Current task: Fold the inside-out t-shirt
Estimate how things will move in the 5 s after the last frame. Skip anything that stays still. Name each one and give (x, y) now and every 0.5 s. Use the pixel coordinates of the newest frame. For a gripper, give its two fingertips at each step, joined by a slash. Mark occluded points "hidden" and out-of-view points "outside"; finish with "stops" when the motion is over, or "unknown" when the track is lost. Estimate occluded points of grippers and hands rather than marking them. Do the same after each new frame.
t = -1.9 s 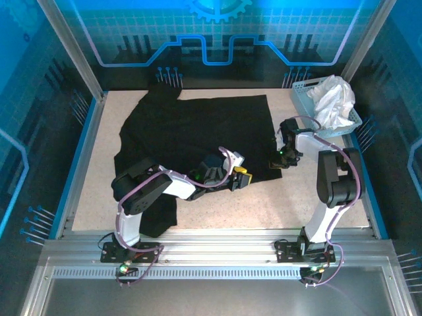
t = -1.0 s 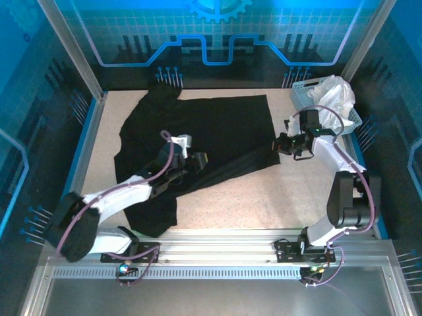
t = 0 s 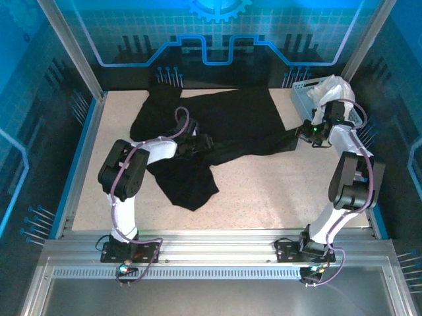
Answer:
black t-shirt with floral print: (201, 133) (201, 132) (201, 130) (201, 129) (201, 129) (201, 129) (201, 129) (204, 128) (209, 127) (214, 126) (219, 145)
robot's left gripper: (198, 148)/(209, 144) (186, 184)/(200, 185) (179, 204)/(196, 209) (177, 190)/(184, 192) (178, 184)/(187, 187) (175, 192)/(183, 194) (176, 191)/(184, 193) (179, 189)/(181, 189) (161, 150)/(161, 150) (28, 108)/(28, 108) (108, 52)/(108, 52)
robot's right gripper: (297, 134)/(297, 134) (288, 135)/(288, 135) (286, 135)/(286, 135) (285, 136)/(285, 136) (285, 136)/(285, 136) (283, 137)/(283, 137) (283, 137)/(283, 137) (283, 137)/(283, 137) (290, 126)/(290, 126) (354, 105)/(354, 105) (327, 86)/(327, 86)

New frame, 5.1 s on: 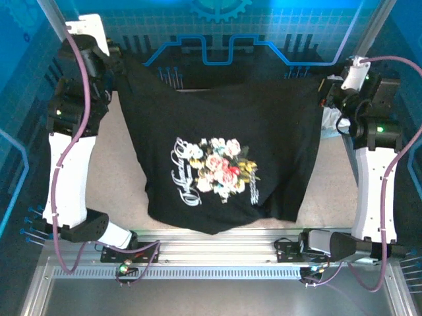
black t-shirt with floral print: (220, 147) (186, 109) (197, 148) (202, 149) (202, 142) (200, 140) (200, 140) (201, 137) (202, 133) (203, 128) (203, 139)
robot's left gripper: (104, 43)/(104, 43) (26, 61)/(26, 61) (17, 33)/(17, 33) (143, 38)/(144, 38) (147, 72)/(162, 68) (174, 157)/(188, 151) (168, 189)/(184, 185) (155, 224)/(173, 222) (163, 227)/(168, 226) (159, 159)/(159, 159) (22, 81)/(22, 81)
robot's right gripper: (325, 83)/(325, 83) (354, 87)/(354, 87) (369, 98)/(369, 98) (288, 71)/(288, 71) (271, 94)/(282, 94) (289, 165)/(303, 168) (285, 165)/(286, 165) (286, 153)/(286, 153) (286, 154)/(286, 154) (285, 139)/(285, 139) (366, 98)/(366, 98)

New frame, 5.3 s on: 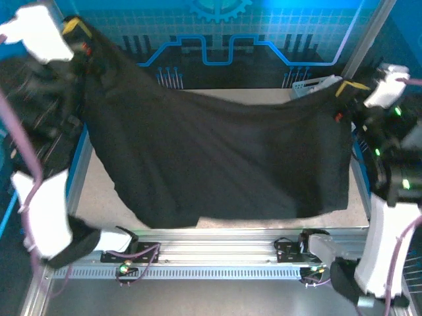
black t-shirt with floral print: (203, 146) (180, 136) (174, 137) (200, 145) (207, 139) (204, 141) (204, 141) (204, 141) (204, 140) (207, 144) (212, 146)
robot's left gripper: (74, 22)/(74, 21) (78, 44)/(79, 44) outside (126, 20)/(126, 20) (154, 69)/(170, 65) (167, 118)/(183, 111) (172, 173)/(189, 168) (157, 218)/(173, 213) (159, 223)/(170, 221) (165, 214)/(165, 214) (140, 194)/(140, 194)
robot's right gripper: (346, 84)/(346, 84) (338, 84)/(338, 84) (369, 109)/(369, 109) (309, 74)/(309, 74) (270, 84)/(280, 85) (289, 145)/(303, 146) (296, 165)/(302, 167) (296, 161)/(297, 161) (298, 159)/(298, 159) (299, 172)/(299, 172) (306, 177)/(306, 177)

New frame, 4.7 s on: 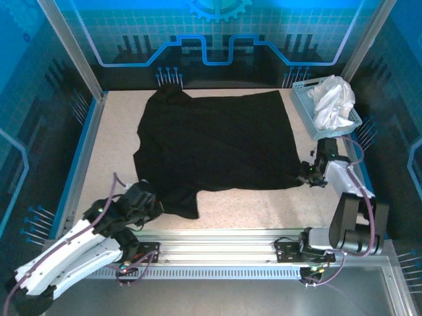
black t-shirt with floral print: (210, 146) (213, 145) (213, 142) (212, 139) (212, 137) (212, 137) (212, 137) (212, 137) (213, 140) (220, 151) (220, 151)
robot's left gripper: (159, 209)/(159, 209) (142, 185)/(142, 185) (147, 161)/(147, 161) (147, 141)/(148, 140) (148, 130)/(148, 129) (145, 144)/(154, 135) (154, 158)/(163, 150) (150, 162)/(160, 154) (154, 165)/(163, 157) (157, 181)/(167, 172) (158, 169)/(168, 160)
robot's right gripper: (302, 178)/(302, 178) (303, 173)/(303, 173) (297, 155)/(297, 155) (295, 148)/(295, 148) (288, 136)/(292, 137) (273, 140)/(281, 142) (264, 138)/(271, 139) (267, 144)/(275, 144) (276, 157)/(284, 157) (283, 165)/(292, 166) (259, 164)/(267, 162)

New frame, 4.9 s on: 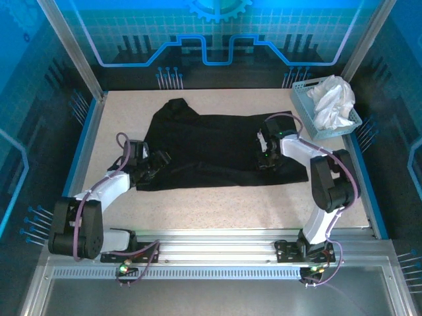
robot's left gripper: (158, 168)/(167, 159) (157, 170)/(167, 161) (152, 169)/(161, 160) (149, 174)/(157, 164) (149, 174)/(157, 164) (149, 173)/(157, 163) (148, 173)/(156, 163) (163, 153)/(172, 145) (166, 144)/(174, 135) (161, 125)/(169, 116) (161, 135)/(170, 126)
robot's right gripper: (261, 165)/(269, 164) (258, 153)/(264, 152) (211, 164)/(219, 157) (174, 176)/(179, 164) (174, 170)/(174, 169) (191, 142)/(193, 142) (200, 139)/(208, 138) (228, 146)/(237, 144) (229, 149)/(238, 147) (230, 149)/(240, 147) (239, 148)/(248, 146)

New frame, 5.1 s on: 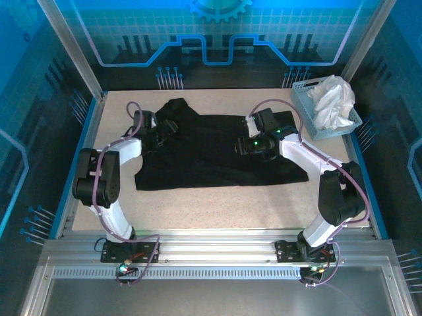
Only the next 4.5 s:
black t-shirt with floral print: (220, 151) (220, 151) (220, 151) (220, 153) (220, 157) stops
robot's left gripper: (165, 136)/(174, 128) (169, 135)/(178, 127) (165, 130)/(174, 121) (161, 171)/(170, 162) (155, 189)/(164, 179) (158, 143)/(167, 133) (161, 134)/(170, 124) (163, 112)/(173, 104) (170, 106)/(175, 103) (172, 106)/(172, 105)
robot's right gripper: (239, 148)/(248, 146) (239, 150)/(248, 148) (257, 149)/(268, 149) (288, 168)/(297, 171) (295, 184)/(304, 188) (279, 123)/(290, 126) (281, 120)/(293, 121) (285, 119)/(286, 119) stops

